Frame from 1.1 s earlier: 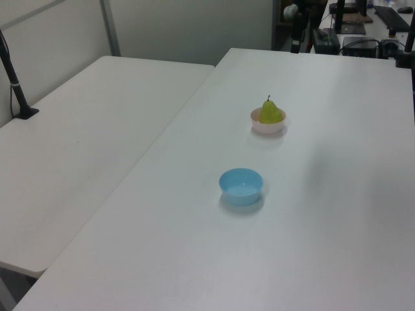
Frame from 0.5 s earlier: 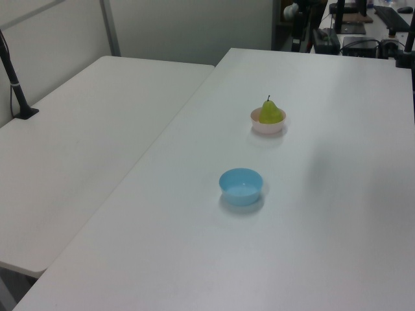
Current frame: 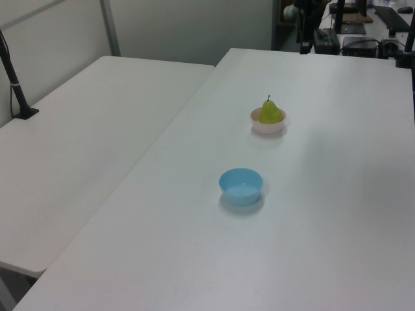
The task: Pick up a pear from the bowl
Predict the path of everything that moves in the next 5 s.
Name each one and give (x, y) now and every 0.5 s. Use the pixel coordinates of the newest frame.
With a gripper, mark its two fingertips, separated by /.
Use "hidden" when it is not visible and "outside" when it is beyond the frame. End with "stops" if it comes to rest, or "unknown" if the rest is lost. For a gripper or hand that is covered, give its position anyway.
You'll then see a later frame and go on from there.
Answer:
green pear: (270, 113) (270, 113) (270, 113) (270, 113) (270, 113) (270, 113) (270, 113) (270, 113) (273, 95) (287, 62) (291, 50)
gripper: (300, 43)/(303, 53) (286, 59)/(289, 70) (275, 73)/(276, 85) (272, 86)/(272, 99) (271, 99)/(272, 111) (269, 109)/(269, 120) (268, 112)/(269, 121) (268, 112)/(268, 120) (271, 92)/(271, 100) (285, 58)/(286, 65) (289, 48)/(290, 55)

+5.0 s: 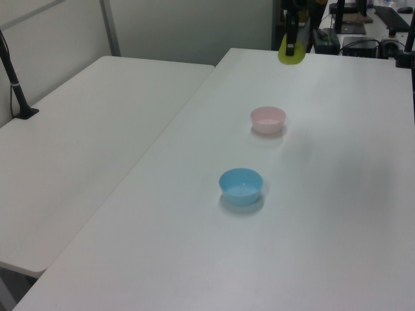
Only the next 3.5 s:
green pear: (291, 50) (298, 48) (311, 54) (316, 73) (314, 85) stops
gripper: (289, 48)/(289, 55) (295, 46)/(295, 52) (309, 52)/(310, 58) (314, 70)/(314, 77) (313, 81)/(312, 88) (314, 77)/(312, 88) (313, 61)/(311, 72) (322, 29)/(318, 40)

